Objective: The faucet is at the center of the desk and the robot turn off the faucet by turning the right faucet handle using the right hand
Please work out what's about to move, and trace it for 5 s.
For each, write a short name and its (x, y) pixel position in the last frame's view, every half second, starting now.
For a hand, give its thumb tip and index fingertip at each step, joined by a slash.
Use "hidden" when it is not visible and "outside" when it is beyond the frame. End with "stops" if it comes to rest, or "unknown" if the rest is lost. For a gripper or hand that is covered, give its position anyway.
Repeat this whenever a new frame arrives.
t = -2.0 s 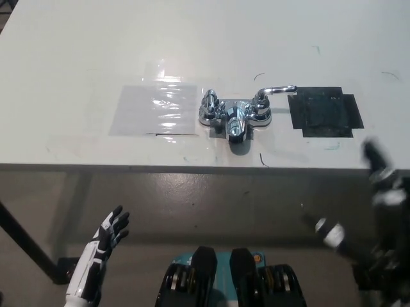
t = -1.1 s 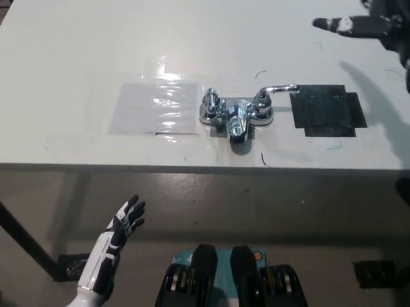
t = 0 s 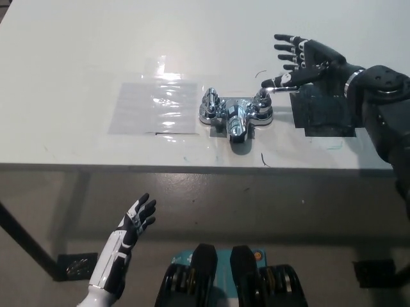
chrome faucet lever handle: (277, 91) (277, 91) (277, 91) (277, 91) (276, 91) (273, 93) (269, 95) hidden hidden (274, 97) (274, 97)
left robot hand: (127, 215)/(147, 195) (128, 216)/(149, 196) (129, 215)/(149, 195) (129, 213)/(150, 193) (129, 213)/(150, 193) (129, 213)/(150, 193) (129, 212)/(150, 192) (129, 210)/(150, 190) (128, 208)/(149, 189) (128, 207)/(149, 187) (128, 204)/(149, 185)
right robot hand: (263, 84)/(275, 36) (259, 93)/(274, 47) (260, 97)/(275, 52) (255, 100)/(270, 57) (255, 104)/(268, 60) (255, 109)/(264, 66) (250, 117)/(255, 68) (215, 107)/(231, 51) (224, 93)/(253, 43) (255, 57)/(289, 3) (251, 72)/(281, 18)

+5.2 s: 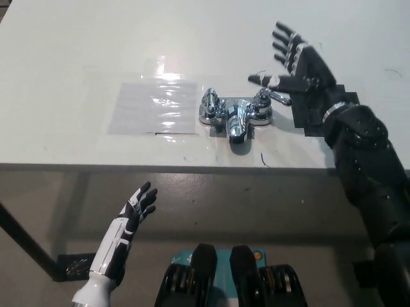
chrome faucet lever handle: (274, 97) (274, 97) (273, 97) (269, 97) (266, 98) (261, 98) (258, 98) (259, 98) stops
left robot hand: (128, 203)/(149, 184) (128, 203)/(149, 184) (128, 202)/(148, 183) (127, 200)/(148, 181) (127, 198)/(148, 179) (126, 197)/(147, 177) (126, 196)/(147, 176) (125, 194)/(146, 175) (124, 196)/(145, 177) (122, 195)/(143, 177) (111, 193)/(133, 173)
right robot hand: (249, 78)/(277, 24) (249, 95)/(272, 45) (244, 94)/(267, 43) (235, 100)/(258, 52) (230, 100)/(257, 55) (225, 89)/(265, 51) (221, 77)/(274, 50) (234, 68)/(294, 44) (300, 22)/(378, 0) (351, 130)/(409, 109) (308, 248)/(356, 184)

